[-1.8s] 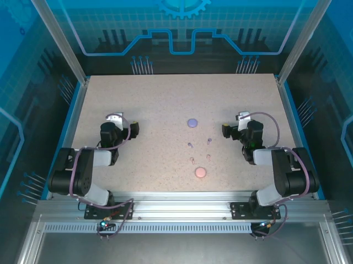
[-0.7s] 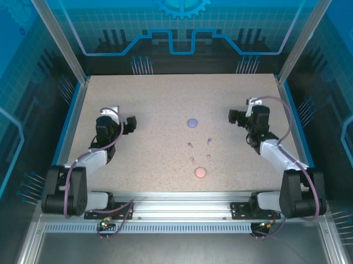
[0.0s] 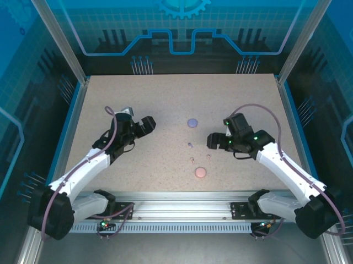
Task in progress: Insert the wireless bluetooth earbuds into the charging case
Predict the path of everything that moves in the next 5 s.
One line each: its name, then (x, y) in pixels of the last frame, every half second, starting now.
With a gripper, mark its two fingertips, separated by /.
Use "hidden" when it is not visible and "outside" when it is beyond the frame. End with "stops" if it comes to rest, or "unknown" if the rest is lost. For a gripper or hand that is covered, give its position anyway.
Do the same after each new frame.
purple charging case: (192, 123) (192, 123) (192, 123) (192, 123) (192, 123) (193, 123) (191, 124) (184, 122) (180, 119) stops
robot's left gripper: (136, 129)/(151, 121) (141, 136)/(156, 127) (140, 131)/(152, 119) (142, 130)/(154, 117) (143, 130)/(155, 117) (145, 130)/(156, 117) (149, 130)/(160, 117) (164, 127)/(174, 119) (169, 129)/(177, 123) (175, 124)/(180, 120) (176, 123)/(180, 120)
robot's right gripper: (211, 142)/(228, 144) (197, 148)/(215, 149) (186, 118)/(201, 120) (185, 121)/(199, 122) (186, 122)/(198, 123) (187, 123)/(198, 123) (188, 124)/(196, 124) (181, 121)/(188, 125) (176, 117)/(182, 122) stops

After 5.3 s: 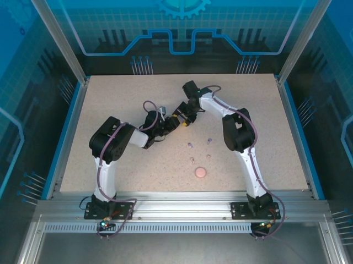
purple charging case: (180, 119) (180, 119) (188, 114) stops
robot's left gripper: (177, 123)/(179, 121) (179, 123)/(181, 121) (186, 115)/(188, 115) stops
robot's right gripper: (175, 118)/(181, 124) (183, 98)/(194, 109) (192, 111)/(202, 115) (191, 114)/(199, 117) (198, 114)/(206, 117) (196, 111)/(203, 113) (190, 112)/(197, 114) (193, 116)/(200, 119) (196, 115)/(201, 117) (193, 115)/(196, 117) (191, 116)/(193, 117)

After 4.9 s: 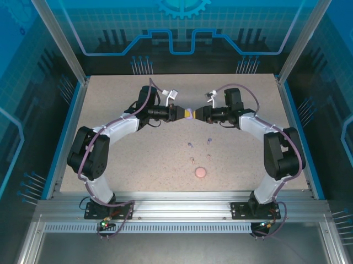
robot's left gripper: (188, 116)/(189, 115) (187, 115)/(188, 115) (181, 117)/(188, 114) (180, 112)/(186, 111) (184, 114)/(188, 112) stops
robot's right gripper: (192, 116)/(194, 117) (191, 116)/(191, 116) (193, 113)/(193, 113) (196, 114)/(196, 113) (192, 112)/(192, 112) stops

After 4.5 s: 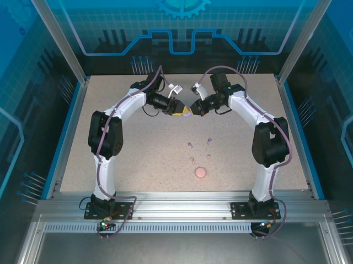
purple charging case: (186, 112) (183, 115) (180, 118) (171, 118) (169, 111) (168, 105) (164, 91) stops
robot's left gripper: (186, 114)/(187, 113) (186, 113)/(187, 113) (182, 121)/(183, 120) (170, 122)/(172, 122) (168, 113)/(171, 114) (169, 108)/(172, 110) (164, 93)/(167, 95) stops
robot's right gripper: (190, 111)/(190, 111) (190, 111)/(190, 111) (195, 108)/(205, 105) (210, 114)/(227, 112) (206, 131)/(222, 130) (196, 138)/(211, 137) (189, 143)/(200, 141) (187, 143)/(194, 141) (186, 145)/(193, 143) stops

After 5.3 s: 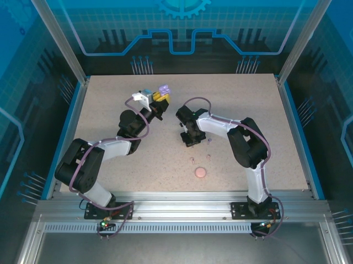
purple charging case: (164, 90) (166, 91) (172, 96) (178, 97) (184, 95) (190, 92) (192, 91) stops
robot's left gripper: (165, 93)/(167, 95) (166, 94)/(169, 96) (170, 97)/(172, 99) (183, 102)/(186, 105) (192, 95)/(195, 98) stops
robot's right gripper: (190, 144)/(192, 144) (190, 142)/(192, 142) (195, 125)/(197, 125) (202, 93)/(204, 92) (200, 85)/(202, 84) (196, 87)/(198, 86) (195, 87)/(197, 86) (194, 88)/(196, 87) (194, 89)/(196, 88) stops

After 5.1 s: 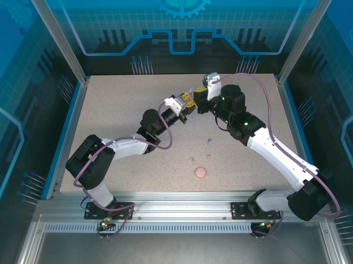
purple charging case: (194, 93) (194, 94) (193, 94) (195, 95) (194, 95) (194, 95) (194, 96) (194, 96) (195, 96) (192, 94) (187, 97)
purple earbud: hidden hidden hidden hidden (194, 97) (194, 97) (194, 97) (194, 98) hidden (207, 178) (207, 188)
robot's left gripper: (193, 95)/(195, 98) (193, 96)/(196, 98) (193, 96)/(196, 99) (194, 98)/(197, 101) (194, 97)/(196, 100) (193, 97)/(196, 100) (193, 97)/(196, 101) (194, 99)/(196, 102) (194, 99)/(197, 102) (192, 95)/(194, 98) (184, 100)/(187, 102)
robot's right gripper: (195, 91)/(196, 90) (196, 91)/(197, 90) (194, 91)/(195, 91) (197, 94)/(198, 94) (198, 93)/(199, 93) (197, 93)/(197, 93) (196, 94)/(197, 93) (196, 96)/(197, 95) (194, 100)/(200, 97) (197, 100)/(209, 97) (213, 128)/(226, 131)

